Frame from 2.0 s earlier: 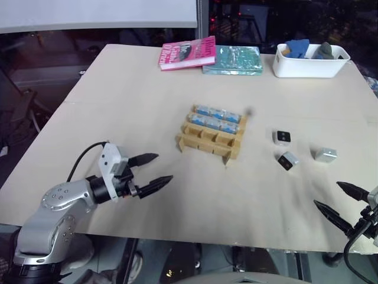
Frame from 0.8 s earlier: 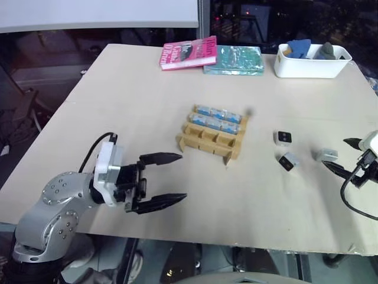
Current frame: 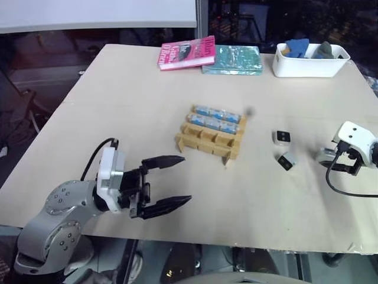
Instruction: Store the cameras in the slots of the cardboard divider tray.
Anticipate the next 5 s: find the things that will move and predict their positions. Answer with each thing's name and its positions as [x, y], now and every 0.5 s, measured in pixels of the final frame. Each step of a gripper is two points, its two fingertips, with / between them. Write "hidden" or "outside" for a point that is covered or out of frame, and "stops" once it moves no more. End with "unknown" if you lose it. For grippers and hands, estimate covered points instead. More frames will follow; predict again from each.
small silver cube camera: [325, 155] [320, 151] [314, 147] [306, 143] [238, 117] [194, 114] [184, 121] [184, 130] [185, 131] [187, 131] [190, 131]
small silver cube camera: [282, 138] [278, 136] [279, 136] [279, 136] [277, 135] hidden hidden hidden hidden [276, 134] [279, 134]
left gripper: [185, 159]/[192, 196] [185, 160]/[193, 199] [185, 158]/[193, 196] [184, 157]/[193, 194] [172, 152]/[184, 184] [130, 158]/[150, 180] [122, 163]/[143, 183] [126, 164]/[146, 186] [149, 157]/[164, 185] [181, 151]/[188, 187] [189, 152]/[194, 189]
right gripper: [318, 162]/[332, 144] [322, 153]/[325, 146] [317, 150]/[320, 143] [309, 146]/[312, 139] [242, 121]/[245, 114] [195, 118]/[199, 111] [185, 125]/[189, 117] [185, 133]/[188, 125] [212, 137]/[219, 123] [267, 149]/[278, 134] [283, 160]/[295, 148]

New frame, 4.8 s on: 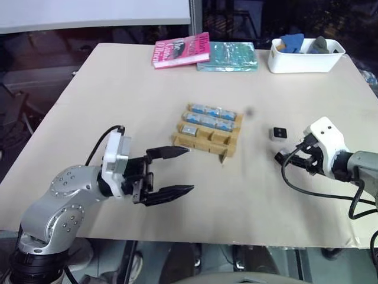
small silver cube camera: [284, 156] [284, 157] [284, 157] [251, 134] [230, 130] [214, 132] [205, 134] [202, 135] [203, 135] [204, 135] [206, 135]
small silver cube camera: [279, 134] [279, 134] [279, 134] hidden hidden hidden hidden [275, 133] [276, 134] [277, 134] [269, 132]
left gripper: [190, 150]/[194, 187] [188, 155]/[193, 191] [186, 158]/[192, 194] [178, 158]/[184, 192] [161, 159]/[172, 189] [143, 160]/[159, 186] [139, 155]/[157, 181] [156, 144]/[171, 172] [160, 146]/[176, 175] [160, 149]/[176, 177] [172, 141]/[186, 161]
right gripper: [283, 159]/[297, 146] [282, 162]/[294, 150] [283, 161]/[291, 153] [250, 137]/[256, 129] [229, 134]/[234, 124] [213, 136]/[218, 127] [225, 134]/[231, 121] [262, 137]/[270, 121] [271, 142]/[277, 124] [273, 143]/[279, 124] [264, 141]/[269, 122]

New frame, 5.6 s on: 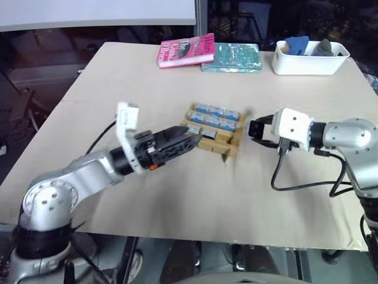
small silver cube camera: [255, 129] [245, 132] [237, 136] [233, 138] [232, 142] [229, 142] [223, 138] [218, 135] [212, 130] [219, 122] [227, 128]
left gripper: [189, 128]/[202, 136] [211, 131]/[221, 136] [226, 134]/[231, 137] [232, 136]/[236, 139] [232, 137]/[237, 135] [230, 138]/[235, 134] [224, 136]/[228, 133] [219, 134]/[221, 132] [212, 128]/[215, 131] [221, 121]/[219, 126] [231, 127]/[227, 132]
right gripper: [251, 139]/[254, 120] [242, 142]/[244, 121] [235, 147]/[235, 124] [232, 149]/[232, 125] [233, 152]/[233, 127] [234, 153]/[235, 127] [237, 153]/[243, 124] [240, 153]/[250, 122] [250, 158]/[267, 127] [254, 158]/[275, 130] [259, 169]/[281, 142]

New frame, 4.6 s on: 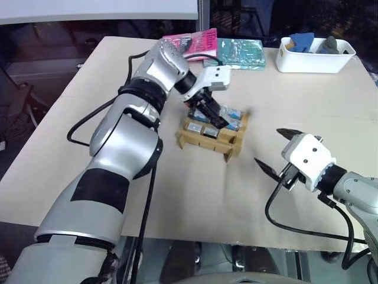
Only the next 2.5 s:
small silver cube camera: [221, 121] [229, 130] [226, 135] stops
left gripper: [223, 120]/[221, 124] [233, 128]/[228, 134] [230, 133]/[225, 138] [232, 121]/[224, 137] [199, 116]/[205, 131] [161, 122]/[180, 135]
right gripper: [254, 157]/[276, 130] [260, 172]/[282, 144] [265, 167]/[292, 141] [265, 165]/[292, 138] [268, 170]/[292, 145] [276, 177]/[298, 155]

